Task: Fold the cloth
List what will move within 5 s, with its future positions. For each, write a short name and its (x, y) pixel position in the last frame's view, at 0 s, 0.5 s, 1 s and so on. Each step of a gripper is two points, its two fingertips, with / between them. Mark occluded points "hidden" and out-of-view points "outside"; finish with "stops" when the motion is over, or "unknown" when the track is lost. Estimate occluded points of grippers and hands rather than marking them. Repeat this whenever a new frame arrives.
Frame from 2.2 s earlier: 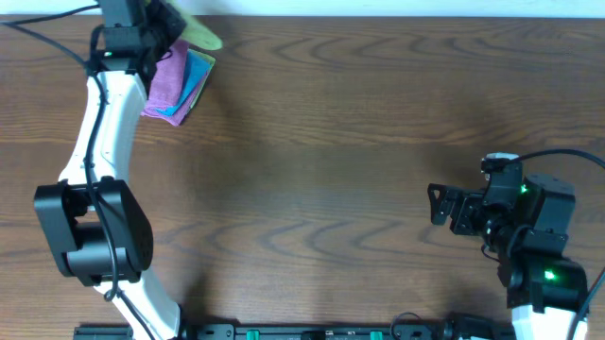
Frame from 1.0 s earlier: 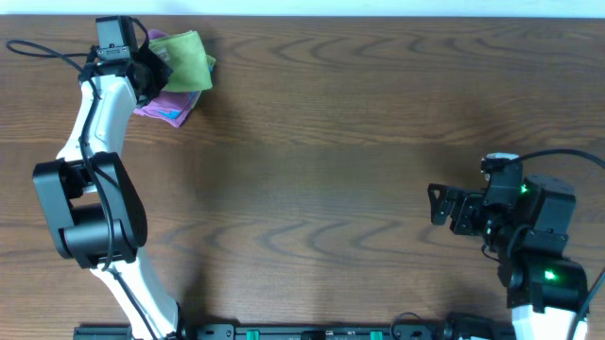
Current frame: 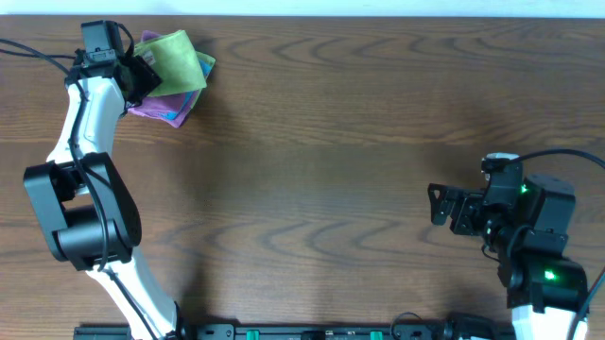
robot's left gripper: (124, 95)/(148, 74) (99, 87)/(133, 58) (85, 74)/(122, 43) (121, 49)/(122, 49) (163, 63)/(167, 60) (162, 66)/(193, 41) (101, 94)/(144, 67) (91, 157)/(150, 145) (99, 194)/(163, 193) (129, 214)/(184, 215) (145, 230)/(195, 230)

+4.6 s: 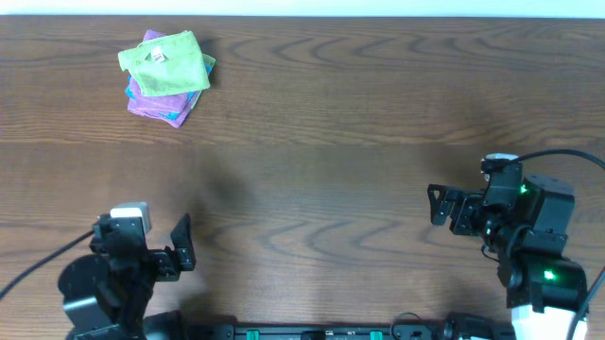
robot's left gripper: (134, 218)/(187, 219) (147, 232)/(196, 232) (152, 235)/(200, 236) (154, 240)/(200, 241) stops
robot's right gripper: (431, 187)/(477, 192) (431, 187)/(477, 192) (431, 187)/(477, 192) (431, 187)/(477, 192) (431, 187)/(477, 192) (431, 187)/(477, 192) (429, 198)/(475, 205) (434, 216)/(485, 216) (417, 234)/(467, 223) (420, 234)/(469, 231) (420, 233)/(468, 234)

